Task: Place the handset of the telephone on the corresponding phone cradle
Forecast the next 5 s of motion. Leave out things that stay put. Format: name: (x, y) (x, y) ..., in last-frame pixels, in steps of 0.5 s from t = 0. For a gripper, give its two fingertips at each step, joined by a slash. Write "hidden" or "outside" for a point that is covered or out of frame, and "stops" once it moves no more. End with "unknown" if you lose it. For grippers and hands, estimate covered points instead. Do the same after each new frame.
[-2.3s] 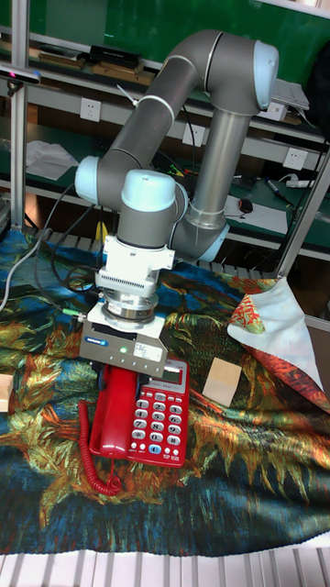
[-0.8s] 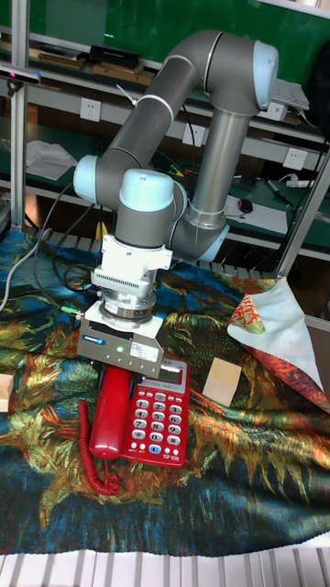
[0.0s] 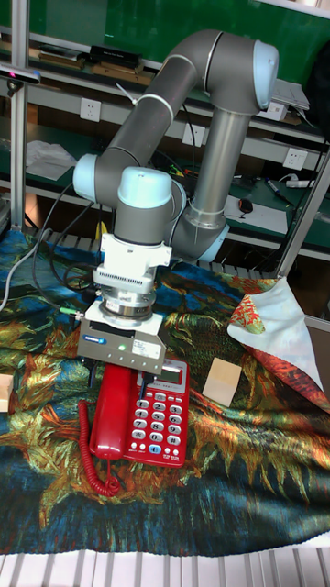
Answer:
red telephone handset: (114, 407) (115, 408) (117, 408) (114, 408) (112, 408) (112, 407) (114, 405) (116, 403) (117, 401) (118, 398) (119, 399)
robot gripper: (91, 387)/(141, 399) (98, 386)/(145, 397) (104, 385)/(147, 396) (102, 385)/(140, 395) (101, 385)/(133, 394) (102, 384)/(132, 393) (105, 381)/(135, 391) (106, 379)/(136, 389) (108, 377)/(137, 387) stops

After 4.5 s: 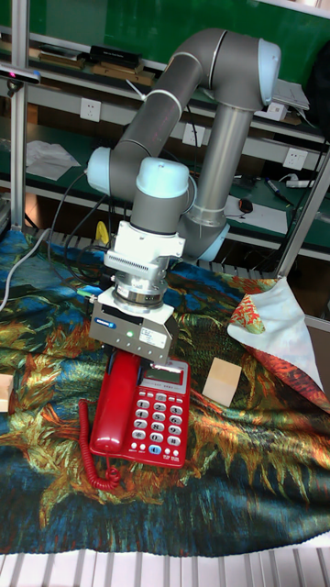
red telephone handset: (118, 398) (119, 399) (120, 400) (121, 402) (121, 403) (120, 404) (119, 402) (119, 397) (119, 393) stops
robot gripper: (109, 375)/(138, 385) (110, 375)/(139, 386) (110, 377)/(140, 386) (111, 378)/(140, 387) (110, 380)/(140, 387) (108, 381)/(139, 388) (107, 379)/(138, 386) (108, 373)/(138, 381) (109, 368)/(139, 377) stops

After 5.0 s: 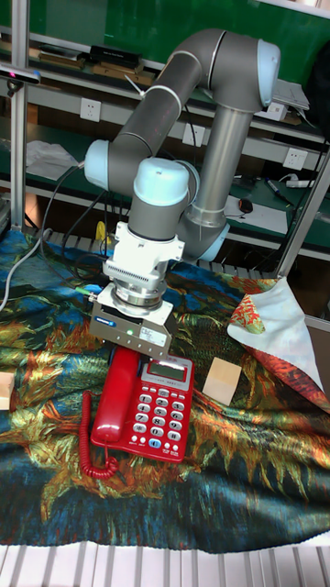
red telephone handset: (119, 392) (119, 394) (119, 397) stops
robot gripper: (109, 367)/(139, 377) (109, 369)/(141, 378) (109, 371)/(143, 380) (111, 371)/(145, 380) (114, 371)/(147, 380) (115, 371)/(145, 381) (114, 371)/(145, 381) (112, 371)/(150, 381) (111, 371)/(149, 381) stops

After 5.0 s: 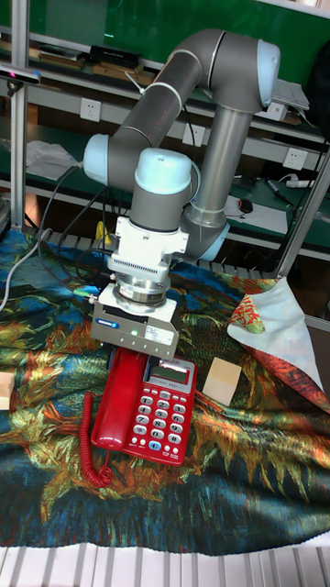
red telephone handset: (121, 398) (121, 401) (121, 403) (120, 406) (120, 406) (119, 406) (117, 406) (114, 402) (114, 399) (115, 396) (117, 393)
robot gripper: (109, 371)/(147, 381) (111, 375)/(145, 383) (113, 379)/(143, 385) (113, 382)/(141, 387) (108, 384)/(140, 389) (102, 386)/(138, 392) (100, 386)/(137, 392) (104, 378)/(135, 386) (107, 373)/(136, 381) (109, 369)/(138, 378) (111, 366)/(139, 375)

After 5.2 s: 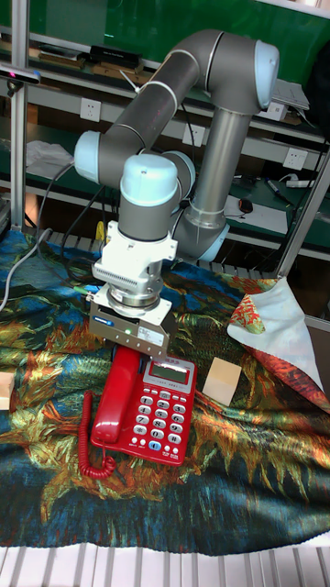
robot gripper: (112, 364)/(140, 373) (111, 365)/(139, 374) (110, 365)/(138, 374) (109, 366)/(138, 375) (111, 364)/(139, 373) (111, 364)/(140, 372) (110, 365)/(139, 372) (107, 365)/(137, 371) stops

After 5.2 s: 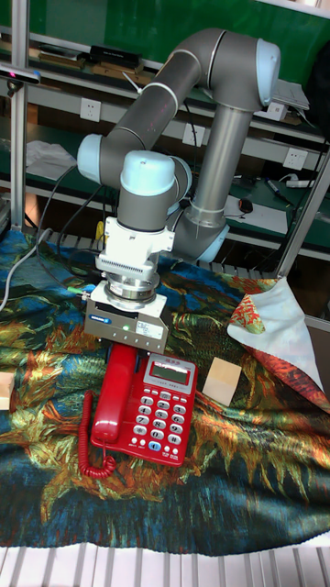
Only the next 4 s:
robot gripper: (106, 365)/(136, 372) (107, 364)/(140, 373) (109, 364)/(146, 373) (111, 362)/(147, 370) (114, 354)/(145, 360) (113, 346)/(135, 350) (103, 345)/(117, 348) (96, 347)/(105, 349) (89, 350)/(95, 351)

